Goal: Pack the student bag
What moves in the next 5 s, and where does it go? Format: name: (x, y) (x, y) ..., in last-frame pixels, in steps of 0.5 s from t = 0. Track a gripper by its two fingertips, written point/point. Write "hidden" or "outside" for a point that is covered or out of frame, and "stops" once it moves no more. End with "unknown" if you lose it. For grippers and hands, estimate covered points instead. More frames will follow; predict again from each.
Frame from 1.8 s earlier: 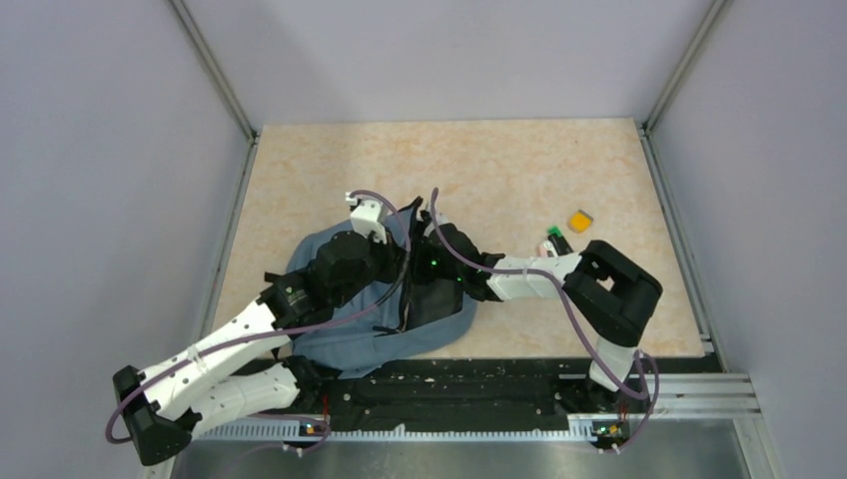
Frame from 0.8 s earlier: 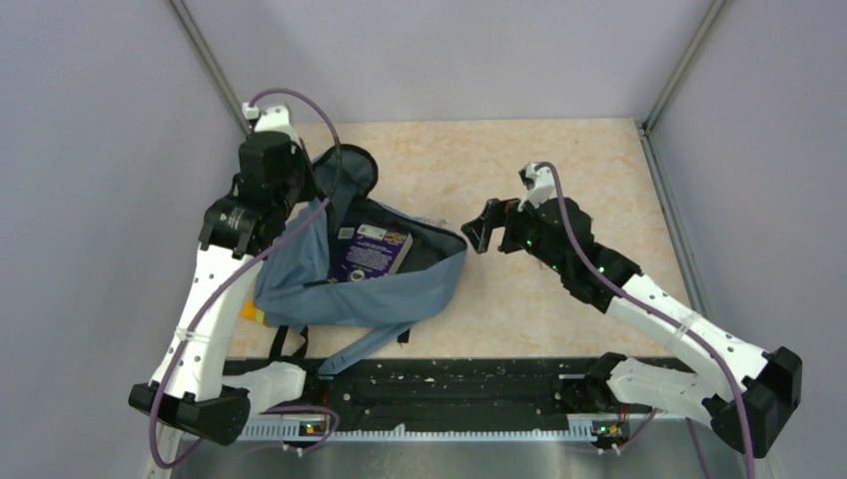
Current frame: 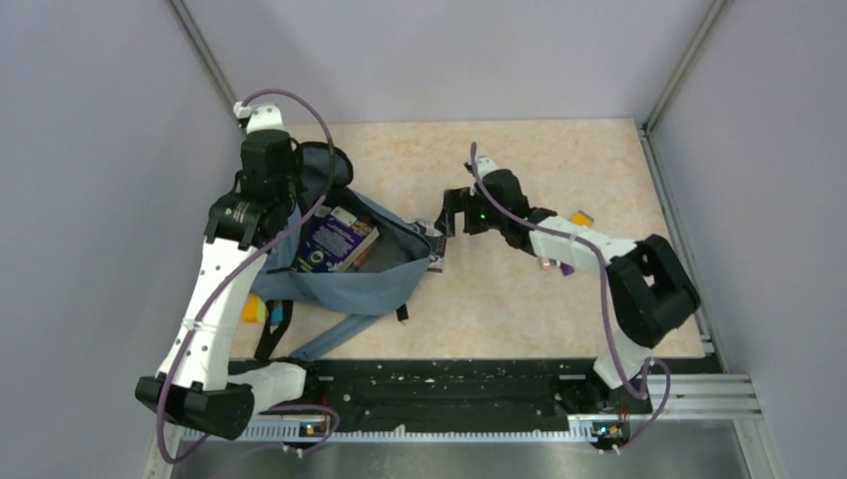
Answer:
blue backpack: (337, 249) (337, 254) (336, 254) (336, 255) (336, 257) (338, 261) (334, 260) (339, 268) stops
purple book: (335, 243) (336, 247) (336, 247) (335, 249) (335, 250) (341, 255) (348, 261) hidden hidden hidden hidden
floral Little Women book: (414, 243) (414, 243) (413, 245) (413, 249) (414, 251) (449, 237) (464, 190) (467, 197) stops
robot's left gripper: (282, 173)/(282, 173) (275, 189)/(275, 189) (279, 189)/(279, 189) (281, 189)/(281, 189) (291, 190)/(291, 190) (317, 195)/(317, 195) (376, 212)/(376, 212) (384, 201)/(410, 210) (431, 211)/(448, 222) (453, 212)/(466, 228) (461, 213)/(463, 218)
robot's right gripper: (436, 224)/(466, 217) (432, 227)/(449, 220) (434, 233)/(443, 229) (431, 234)/(438, 232) (433, 241)/(435, 240) (458, 232)/(460, 232) (498, 198)/(499, 197) (507, 212)/(509, 211) (512, 212)/(513, 210) (511, 216)/(512, 215) (513, 212)/(519, 203)

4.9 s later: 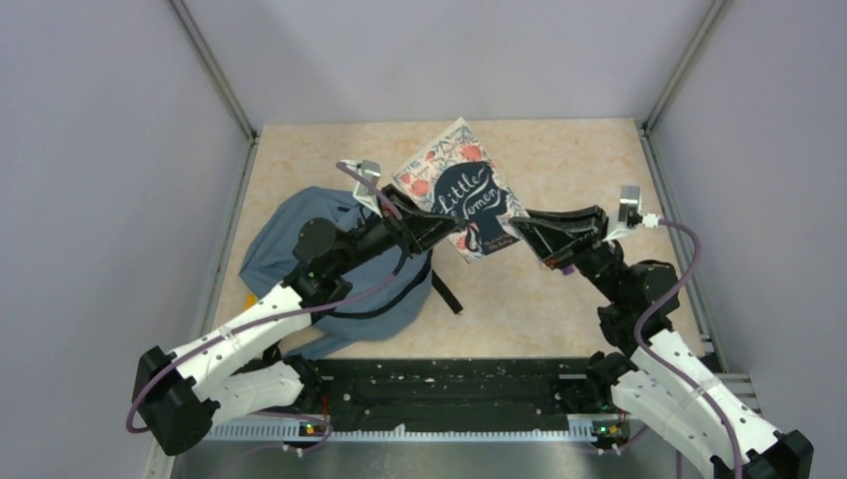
floral Little Women book: (462, 191) (459, 216) (458, 236) (461, 247) (465, 257) (469, 243) (489, 235) (517, 231) (523, 230) (520, 231) (511, 234)
robot's left gripper: (461, 213)/(463, 217) (450, 230)/(454, 236) (444, 249)/(449, 254) (449, 260)/(452, 267) (453, 270)/(455, 278) (453, 267)/(455, 277) (419, 261)/(448, 282) (400, 247)/(428, 262) (395, 256)/(422, 272) stops
robot's right gripper: (514, 212)/(515, 210) (516, 206)/(551, 193) (500, 236)/(526, 208) (483, 256)/(500, 224) (478, 271)/(478, 245) (474, 264)/(474, 259) (520, 236)/(525, 236) (526, 237)/(532, 237) stops

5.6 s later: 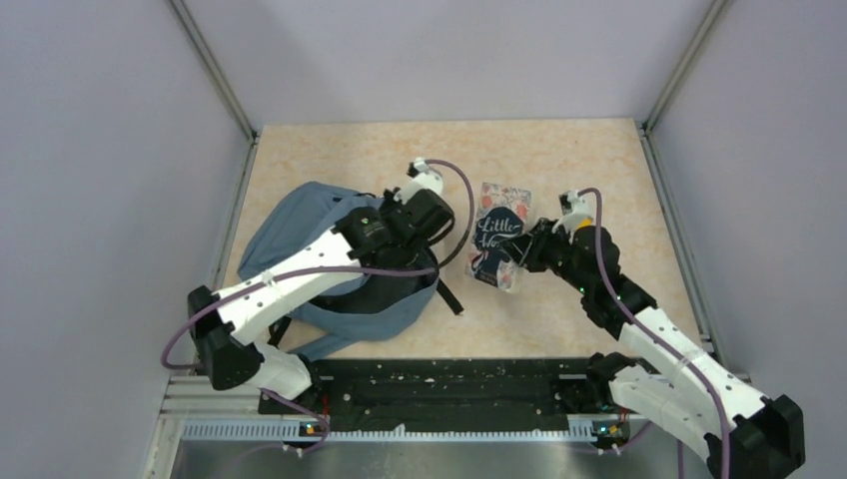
blue backpack: (340, 265) (341, 266) (341, 267) (340, 267) (339, 266) (340, 266) (340, 266) (345, 265) (370, 266) (406, 274) (421, 277)
floral Little Women book: (499, 237) (454, 242) (408, 248) hidden hidden (364, 238) (364, 238) (364, 238) hidden hidden hidden
robot's left gripper: (382, 221)/(382, 221) (362, 216)/(362, 216) (365, 218)/(365, 218) (374, 222)/(374, 222) (376, 224)/(376, 224) (370, 221)/(370, 221) (365, 218)/(365, 218) (365, 218)/(365, 218) (412, 236)/(412, 236) (481, 263)/(497, 280) (418, 262)/(446, 275)
robot's right gripper: (502, 241)/(507, 241) (444, 273)/(447, 274) (398, 254)/(401, 256) (369, 242)/(372, 244) (346, 240)/(352, 242) (367, 249)/(388, 252) (411, 249)/(437, 246) (423, 276)/(427, 275) (467, 244)/(467, 244) (516, 242)/(523, 243) (540, 233)/(569, 239)

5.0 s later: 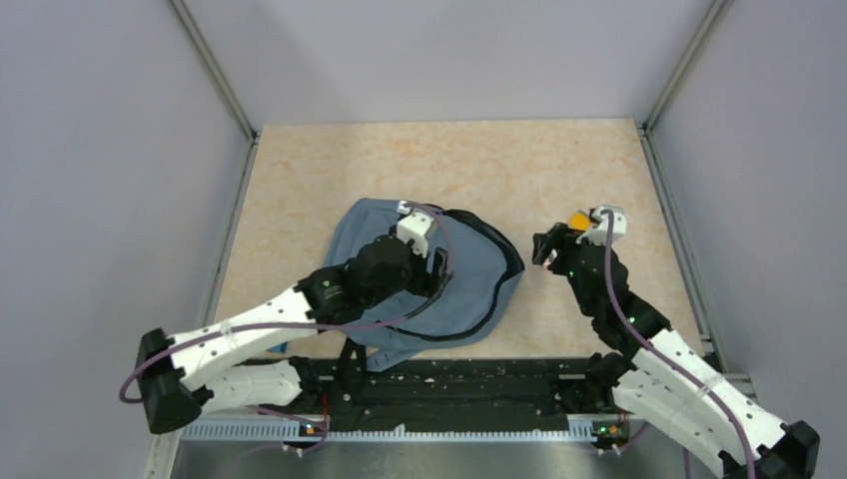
robot's left gripper: (424, 259)/(452, 274) (364, 315)/(391, 318) (371, 323)/(385, 324) (388, 321)/(388, 321) (412, 325)/(412, 325) (423, 324)/(423, 324) (450, 315)/(450, 315) (500, 303)/(500, 303) (500, 272)/(500, 272) stops
robot's right gripper: (538, 233)/(567, 239) (544, 235)/(573, 242) (543, 236)/(571, 242) (543, 236)/(570, 243) (516, 257)/(546, 259) (492, 288)/(511, 289) (497, 290)/(497, 290) (498, 287)/(499, 287) (515, 262)/(540, 259) (494, 284)/(507, 275) (490, 278)/(499, 271)

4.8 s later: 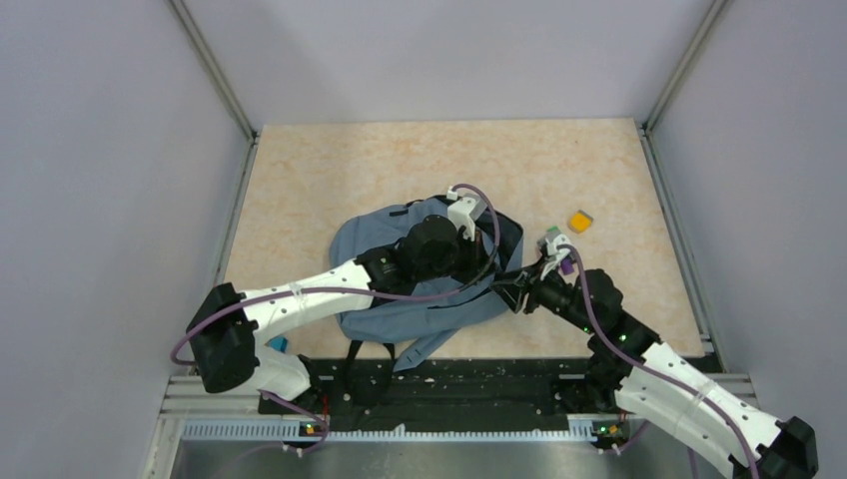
robot's left gripper: (498, 267)/(498, 267) (499, 268)/(499, 268) (496, 261)/(500, 263) (463, 238)/(490, 260) (458, 276)/(484, 303) (482, 267)/(505, 294) (494, 285)/(494, 285) (484, 301)/(484, 301) (476, 308)/(483, 316) (493, 268)/(519, 287) (497, 276)/(500, 279)
robot's right gripper: (491, 282)/(500, 274) (491, 274)/(495, 270) (494, 265)/(494, 265) (513, 256)/(513, 256) (519, 257)/(519, 257) (521, 258)/(521, 258) (524, 246)/(524, 246) (528, 225)/(528, 225) (514, 210)/(514, 210) (526, 211)/(526, 211) (528, 215)/(528, 215)

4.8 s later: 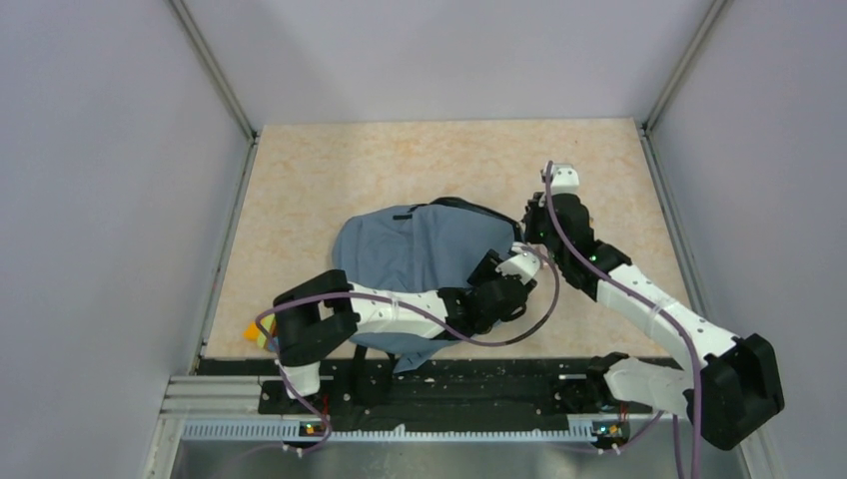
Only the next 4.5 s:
blue backpack: (423, 274) (418, 276) (405, 279) (394, 283) (390, 286) (388, 288) stops
robot's left gripper: (491, 268)/(513, 284) (484, 287)/(484, 287) (466, 310)/(467, 311) (448, 313)/(449, 314) (421, 321)/(435, 332) (419, 248)/(450, 257) (459, 277)/(487, 294) (453, 283)/(481, 300) (481, 296)/(489, 301) (479, 307)/(479, 307)
robot's right gripper: (528, 215)/(528, 215) (520, 213)/(520, 213) (495, 215)/(495, 215) (470, 208)/(470, 208) (466, 188)/(466, 188) (469, 214)/(485, 208) (464, 239)/(474, 233) (464, 236)/(464, 236) stops

